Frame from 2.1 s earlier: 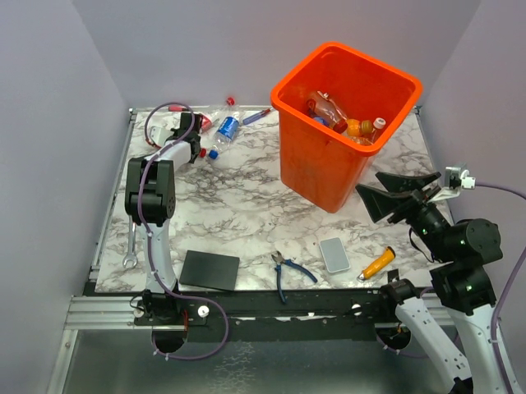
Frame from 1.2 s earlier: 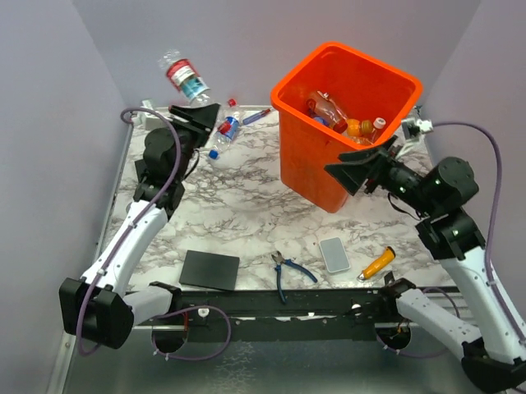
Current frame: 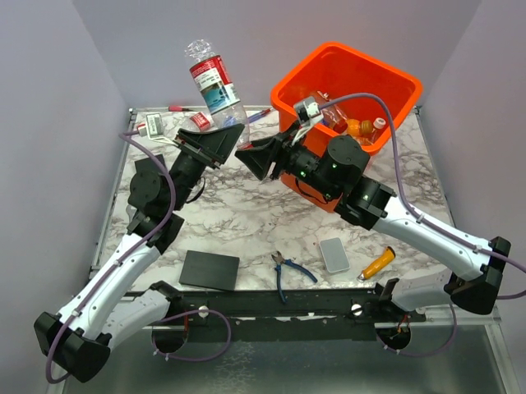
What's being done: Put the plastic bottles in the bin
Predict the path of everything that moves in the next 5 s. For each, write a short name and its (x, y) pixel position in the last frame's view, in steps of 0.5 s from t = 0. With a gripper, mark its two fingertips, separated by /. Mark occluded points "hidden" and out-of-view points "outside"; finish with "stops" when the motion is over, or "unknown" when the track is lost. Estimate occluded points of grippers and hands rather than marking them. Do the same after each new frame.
clear bottle with red and teal label: (218, 91) (238, 93) (254, 146) (251, 180) (249, 181) (253, 178) (263, 175) (278, 179) (291, 163) (342, 98) (372, 54)
robot's left gripper: (238, 125)/(241, 123) (228, 131)/(241, 131) (202, 153)/(231, 180) (226, 160)/(236, 187) (235, 166)/(239, 185) (237, 163)/(245, 181) (266, 175)/(277, 194) (283, 186)/(290, 202) (279, 186)/(287, 206) (228, 168)/(252, 191) (196, 178)/(223, 178)
robot's right gripper: (237, 152)/(249, 144) (252, 154)/(259, 149) (307, 180)/(315, 175) (277, 197)/(285, 193) (275, 201)/(283, 196) (276, 201)/(295, 186) (321, 162)/(336, 136) (252, 145)/(272, 126) (260, 133)/(266, 127) (339, 71)/(350, 68) outside

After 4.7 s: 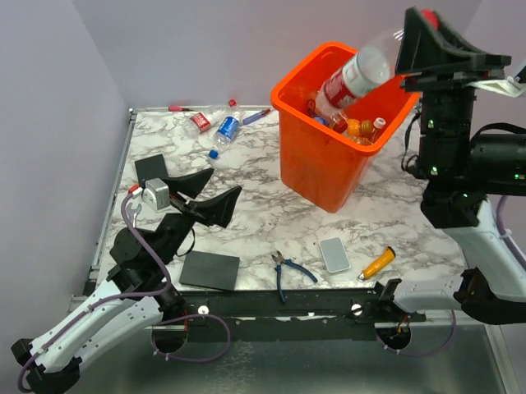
clear bottle with red and teal label: (362, 72) (368, 77) (359, 114) (361, 119) (365, 115) stops
Pepsi bottle with blue label: (227, 131) (227, 131) (227, 131) (227, 131) (228, 131) (228, 130) (229, 129) (229, 127) (222, 128) (222, 88) (291, 169)
small clear bottle with red label: (209, 118) (209, 118) (209, 118) (209, 118) (209, 118) (209, 118) (209, 118) (204, 117) (181, 122) stops
robot's left gripper: (214, 169)/(240, 185) (185, 186)/(212, 180) (179, 192)/(206, 184) (187, 191)/(216, 183) (181, 159)/(210, 146) (196, 160)/(221, 154) (200, 151)/(222, 152) (209, 151)/(219, 152) (211, 156)/(219, 156) (216, 130)/(225, 133) (247, 172)/(253, 182)
robot's right gripper: (410, 6)/(423, 8) (389, 32)/(401, 36) (373, 72)/(386, 76) (351, 61)/(380, 68) (363, 101)/(387, 97) (356, 173)/(371, 159) (359, 185)/(373, 169) (359, 187)/(374, 171) (362, 184)/(377, 168) (345, 150)/(364, 133) (321, 111)/(339, 105)

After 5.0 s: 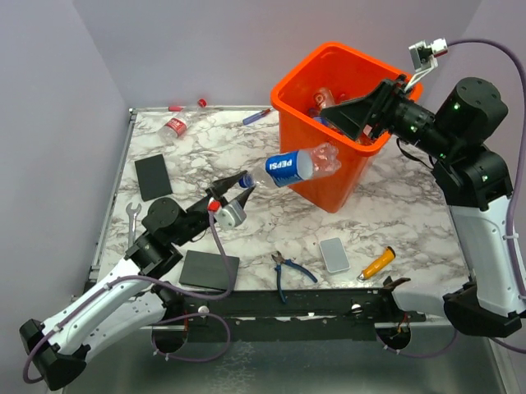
Pepsi bottle with blue label: (291, 167) (292, 189) (296, 196) (302, 193) (308, 189) (314, 160) (300, 158) (295, 161) (298, 168) (302, 175) (325, 144)
robot's left gripper: (248, 172)/(254, 182) (239, 177)/(241, 184) (244, 173)/(245, 179) (252, 177)/(252, 183) (236, 159)/(249, 186) (259, 154)/(276, 189) (298, 173)/(296, 202) (302, 184)/(302, 190) (301, 188)/(302, 196) (301, 190)/(303, 198) (281, 176)/(293, 207)
robot's right gripper: (321, 111)/(339, 105) (285, 182)/(303, 171) (273, 204)/(296, 189) (262, 202)/(273, 194) (279, 180)/(288, 173) (298, 145)/(304, 135) (292, 145)/(294, 133) (284, 150)/(288, 132) (312, 124)/(326, 97) (283, 134)/(296, 123) (309, 116)/(319, 110)

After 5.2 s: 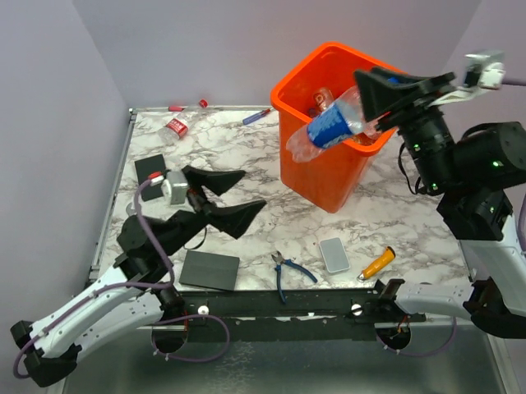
Pepsi bottle with blue label: (339, 122) (379, 59) (351, 94) (336, 118) (344, 118) stops
small clear bottle with red label: (181, 122) (181, 122) (181, 122) (181, 122) (181, 122) (181, 122) (181, 122) (185, 119) (193, 118) (203, 120) (203, 121)
robot's left gripper: (246, 171)/(265, 198) (191, 176)/(219, 185) (183, 185)/(214, 183) (195, 183)/(227, 181) (189, 155)/(221, 146) (165, 140)/(190, 130) (148, 128)/(174, 123) (160, 133)/(183, 125) (177, 136)/(198, 130) (187, 141)/(207, 138) (180, 135)/(204, 133)
robot's right gripper: (356, 70)/(369, 66) (381, 18)/(397, 20) (352, 68)/(364, 70) (344, 80)/(374, 83) (377, 107)/(402, 101) (359, 174)/(374, 165) (358, 189)/(371, 179) (355, 183)/(370, 175) (354, 182)/(369, 174) (354, 183)/(368, 176) (355, 185)/(367, 180)

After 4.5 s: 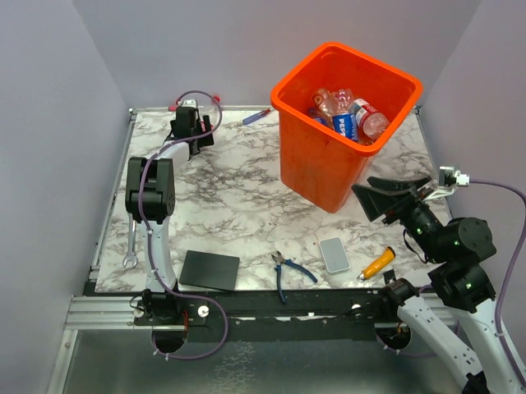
small clear bottle with red label: (204, 120) (203, 121) (206, 119) (210, 124) (221, 151) (222, 184) (227, 203) (225, 206) (223, 209) stops
robot's left gripper: (186, 141)/(207, 138) (180, 135)/(204, 134) (189, 140)/(206, 138) (196, 145)/(209, 143) (229, 167)/(233, 166) (216, 215)/(221, 213) (217, 231)/(228, 227) (215, 210)/(243, 204) (215, 198)/(244, 199) (202, 203)/(230, 198) (206, 214)/(233, 210)
robot's right gripper: (354, 183)/(368, 176) (354, 185)/(367, 180) (351, 178)/(363, 175) (351, 177)/(362, 175) (361, 157)/(377, 154) (343, 155)/(359, 156) (357, 152)/(374, 153) (364, 159)/(381, 158) (366, 169)/(383, 165) (363, 177)/(379, 172) (364, 178)/(380, 173)

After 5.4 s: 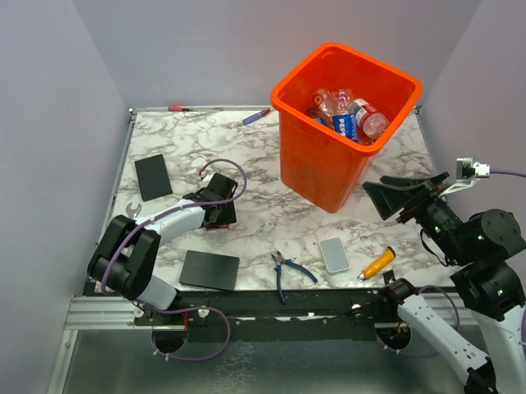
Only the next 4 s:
small clear bottle with red label: (219, 209) (228, 190) (237, 171) (244, 161) (247, 163) (277, 132) (353, 88) (352, 87) (344, 93)
robot's left gripper: (209, 221)/(229, 218) (216, 174)/(235, 175) (238, 158)/(252, 173) (244, 165)/(257, 181) (245, 168)/(257, 183) (226, 158)/(250, 180) (164, 174)/(197, 170) (159, 180)/(191, 172) (160, 180)/(192, 173)
robot's right gripper: (365, 181)/(381, 175) (378, 154)/(393, 141) (285, 134)/(301, 117) (250, 128)/(269, 112) (240, 138)/(255, 127) (254, 125)/(263, 119) (421, 29)/(437, 33) (360, 71)/(372, 72) (356, 84)/(368, 86)

